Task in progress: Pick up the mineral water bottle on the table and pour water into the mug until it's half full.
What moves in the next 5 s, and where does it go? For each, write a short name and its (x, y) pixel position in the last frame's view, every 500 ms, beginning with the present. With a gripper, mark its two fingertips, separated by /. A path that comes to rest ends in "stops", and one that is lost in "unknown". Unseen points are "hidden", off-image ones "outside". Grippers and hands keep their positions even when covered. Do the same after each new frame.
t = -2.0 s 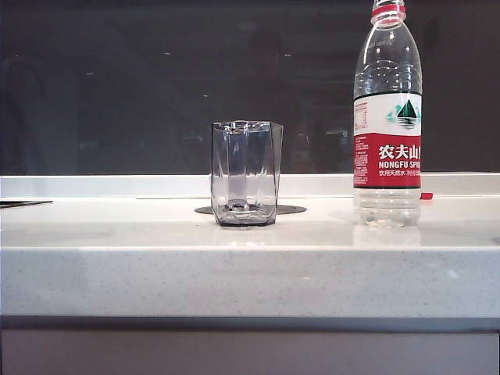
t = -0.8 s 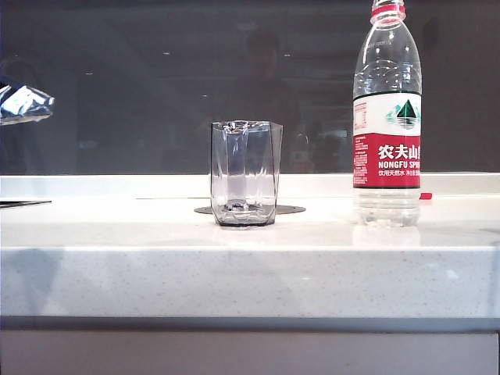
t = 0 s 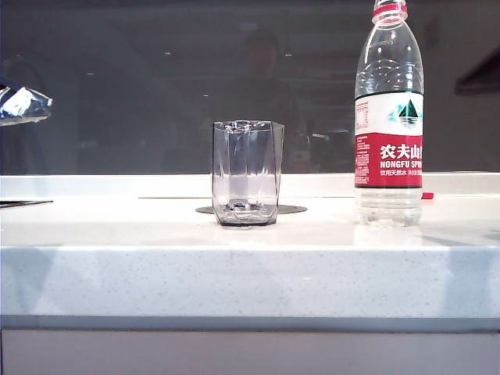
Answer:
clear water bottle with red and white label: (387, 115) (387, 115) (387, 115) (387, 115) (387, 115) (384, 115) (387, 114) (390, 80) (386, 80) (384, 80) (380, 92)
robot's left gripper: (32, 107)/(32, 107) (31, 108)/(31, 108) (31, 108)/(31, 108) (31, 108)/(31, 108) (31, 107)/(31, 107) (31, 107)/(31, 107) (31, 107)/(31, 107) (27, 111)/(27, 111) (23, 113)/(23, 113) (23, 113)/(23, 113) (15, 118)/(15, 118)
robot's right gripper: (468, 82)/outside (471, 87)/outside (448, 109)/outside (419, 122)/(489, 134) (365, 150)/(427, 158) (336, 154)/(394, 162) (346, 150)/(384, 157) (356, 119)/(382, 121) (380, 120)/(398, 102) (389, 119)/(398, 95) (388, 125)/(393, 100)

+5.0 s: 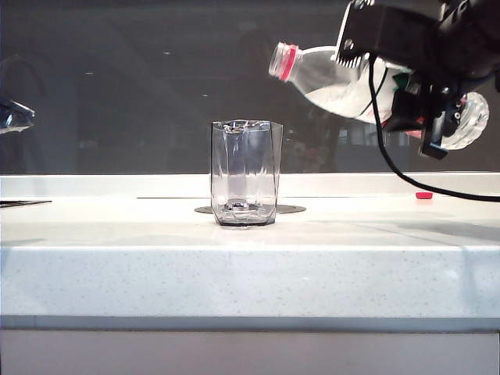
clear water bottle with red and white label: (380, 92) (364, 99) (359, 103) (363, 100) (364, 94) (366, 100) (361, 99) (383, 78) (395, 103) (388, 115) (384, 115)
robot's right gripper: (388, 125)/(393, 100) (379, 130)/(380, 105) (375, 125)/(371, 99) (382, 122)/(377, 96) (380, 113)/(376, 86) (380, 118)/(378, 91) (366, 137)/(379, 116) (352, 128)/(379, 130) (361, 136)/(390, 142) (344, 146)/(396, 158) (345, 159)/(404, 177)

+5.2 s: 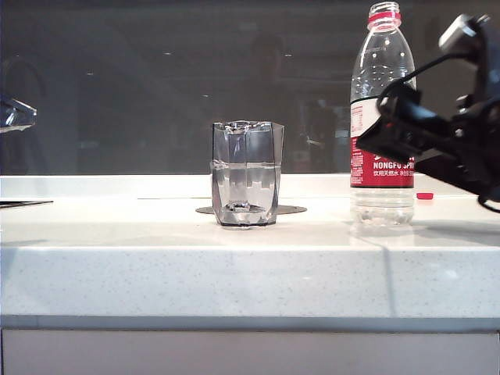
robot's left gripper: (17, 117)/(17, 117) outside outside outside stops
robot's right gripper: (357, 149)/(416, 171) (371, 82)/(425, 124) (371, 30)/(373, 32) (387, 29)/(389, 31) (377, 67)/(379, 68) (421, 136)/(423, 137) outside outside outside outside outside

